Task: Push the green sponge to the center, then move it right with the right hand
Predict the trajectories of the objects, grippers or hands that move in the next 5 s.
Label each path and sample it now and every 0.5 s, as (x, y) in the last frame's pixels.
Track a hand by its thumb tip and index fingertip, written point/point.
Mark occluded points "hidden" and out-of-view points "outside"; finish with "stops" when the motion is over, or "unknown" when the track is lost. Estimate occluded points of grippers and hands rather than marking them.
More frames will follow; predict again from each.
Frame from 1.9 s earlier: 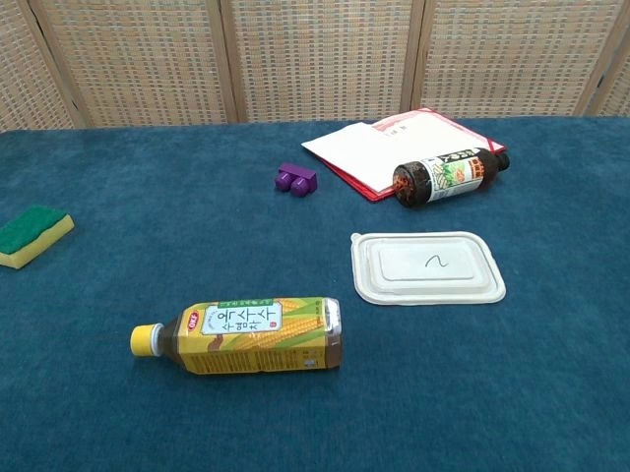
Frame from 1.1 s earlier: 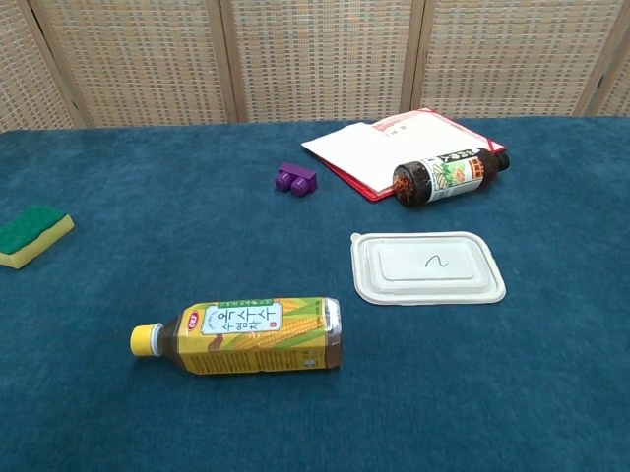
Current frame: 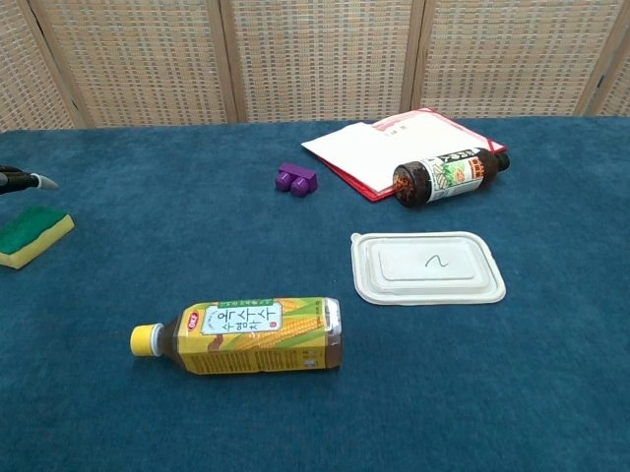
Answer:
green and yellow sponge: (30, 236) (28, 242) (36, 221) (137, 202) (221, 225) (239, 239) stops
left robot hand: (0, 262)/(57, 188) (0, 264)/(45, 211) (10, 243)/(51, 193) (112, 222)/(153, 171) (200, 245)/(236, 195) (209, 233)/(255, 153) outside outside outside outside outside
right robot hand: outside outside outside outside outside outside outside outside (545, 217)/(461, 138) (402, 234)/(330, 180) (284, 252)/(226, 209)

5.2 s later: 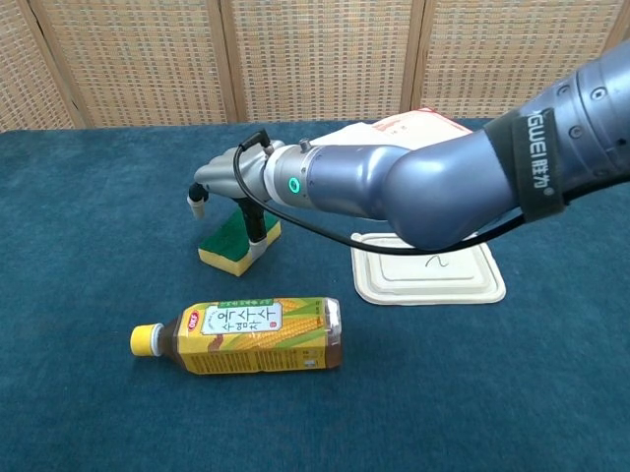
green and yellow sponge: (239, 241) (239, 241) (249, 250) (268, 214) (412, 167) (559, 163) (592, 216) (581, 241) (571, 254) stops
right robot hand: (253, 258)/(200, 215) (254, 265)/(212, 231) (258, 266)/(189, 208) (271, 231)/(235, 198) (410, 185)/(379, 147) (554, 184)/(526, 141) (585, 237)/(556, 196) (575, 262)/(545, 222) (567, 276)/(530, 231) (559, 285)/(499, 210) (589, 227)/(517, 137)

